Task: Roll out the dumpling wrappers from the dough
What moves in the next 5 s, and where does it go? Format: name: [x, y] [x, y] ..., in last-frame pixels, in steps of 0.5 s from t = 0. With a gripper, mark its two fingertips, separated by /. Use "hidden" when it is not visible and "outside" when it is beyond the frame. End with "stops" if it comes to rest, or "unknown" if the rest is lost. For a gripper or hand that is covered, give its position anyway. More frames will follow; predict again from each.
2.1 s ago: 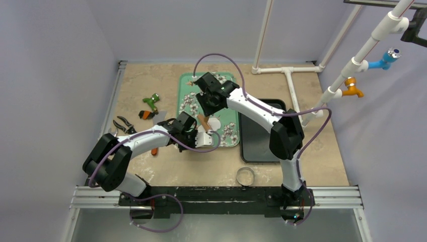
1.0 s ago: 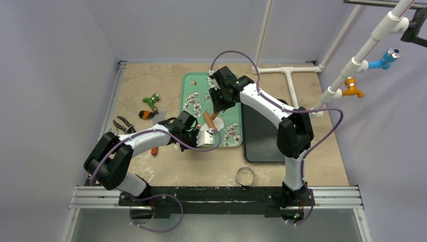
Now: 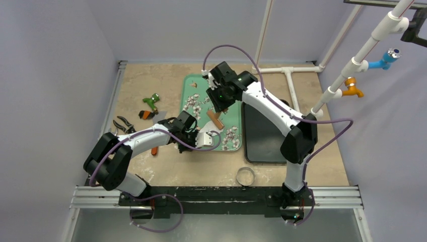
wooden dough roller: [217, 117] [212, 118] [215, 120] [218, 123] [218, 123] [216, 125] [219, 126] [223, 130] [218, 131] [214, 130] [211, 128]
right gripper: [218, 111]/[222, 113] [214, 115]/[218, 116] [217, 121]/[221, 121] [221, 128]/[225, 125] [221, 129]/[225, 126] [218, 132]/[222, 129] [226, 134]/[229, 130] [228, 137]/[232, 134] [223, 139]/[226, 136] [219, 138]/[222, 135] [216, 136]/[220, 132]

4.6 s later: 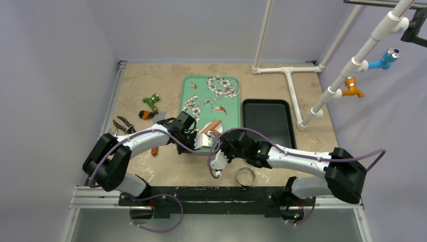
wooden dough roller: [213, 130] [210, 127] [219, 132] [218, 131] [212, 127] [218, 129] [223, 131] [222, 129] [218, 126] [216, 123] [221, 129]
right gripper: [218, 138]/[222, 134] [216, 135]/[219, 132] [223, 140]/[226, 137] [222, 139]/[225, 136] [217, 135]/[220, 131] [222, 137]/[225, 133] [228, 139]/[231, 136] [226, 137]/[230, 134] [223, 133]/[226, 130] [220, 131]/[224, 128] [227, 136]/[230, 133]

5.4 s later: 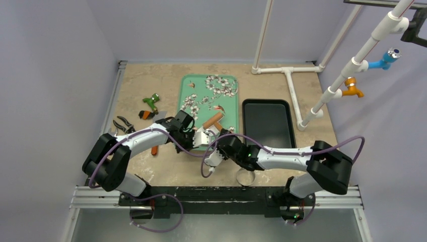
wooden dough roller: [216, 124] [217, 125] [222, 130] [213, 124] [216, 128] [217, 131] [211, 127] [212, 129] [213, 129] [218, 133] [218, 133]
right gripper: [220, 132]/[223, 129] [222, 134]/[225, 130] [227, 138]/[231, 135] [218, 133]/[221, 130] [221, 136]/[225, 132] [224, 138]/[227, 135] [216, 135]/[219, 131] [218, 136]/[221, 133] [220, 137]/[223, 133] [225, 140]/[228, 137] [224, 140]/[227, 137]

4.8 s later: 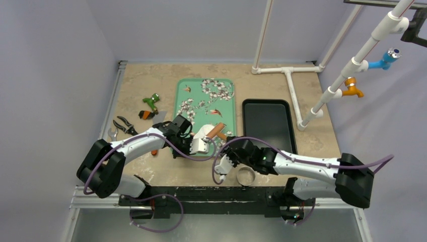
wooden dough roller: [219, 134] [216, 132] [210, 132] [217, 136] [218, 138] [214, 137] [214, 136] [222, 140] [223, 131] [215, 127] [210, 129]
right gripper: [225, 140]/[229, 137] [221, 140]/[224, 136] [215, 140]/[218, 136] [222, 144]/[225, 140] [223, 146]/[226, 143] [219, 145]/[222, 142] [219, 144]/[223, 141] [226, 147]/[230, 144] [228, 138]/[231, 134] [221, 134]/[225, 131] [217, 136]/[220, 133]

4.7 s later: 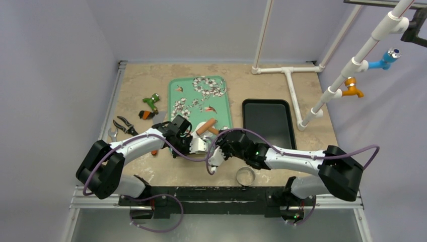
left gripper: [189, 149]/[189, 154] [189, 149]/[189, 154] [189, 149]/[189, 154] [189, 149]/[189, 154] [189, 149]/[189, 154] [189, 149]/[189, 154] [189, 149]/[189, 154] [188, 150]/[188, 155] [186, 152]/[186, 157] [177, 143]/[173, 147] [173, 119]/[167, 125]

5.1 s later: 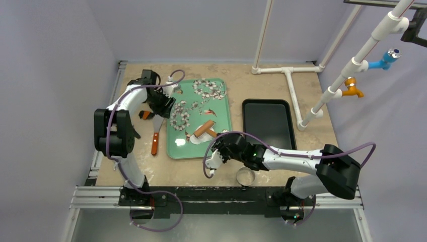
green floral tray: [199, 118] [199, 118] [203, 119] [209, 119] [209, 119] [209, 119] stops
wooden dough roller: [207, 131] [208, 131] [211, 131] [216, 132] [219, 134] [218, 133] [216, 130] [215, 128] [215, 128] [216, 129] [219, 134]
white dough: [202, 134] [202, 134] [205, 135] [211, 135] [212, 135] stops
left gripper: [173, 111]/[167, 118] [175, 100]/[170, 106] [179, 102]/[174, 108] [180, 101]/[175, 106] [178, 97]/[172, 102] [181, 107]/[175, 112] [183, 126]/[177, 130] [185, 144]/[179, 149] [188, 149]/[184, 153] [190, 151]/[187, 156] [191, 151]/[187, 155]
right gripper: [216, 137]/[219, 134] [216, 137]/[219, 134] [218, 137]/[222, 134] [222, 139]/[226, 136] [224, 141]/[228, 138] [223, 140]/[227, 136] [221, 137]/[225, 134] [220, 135]/[223, 132] [220, 135]/[223, 132] [221, 137]/[225, 133] [225, 141]/[228, 138]

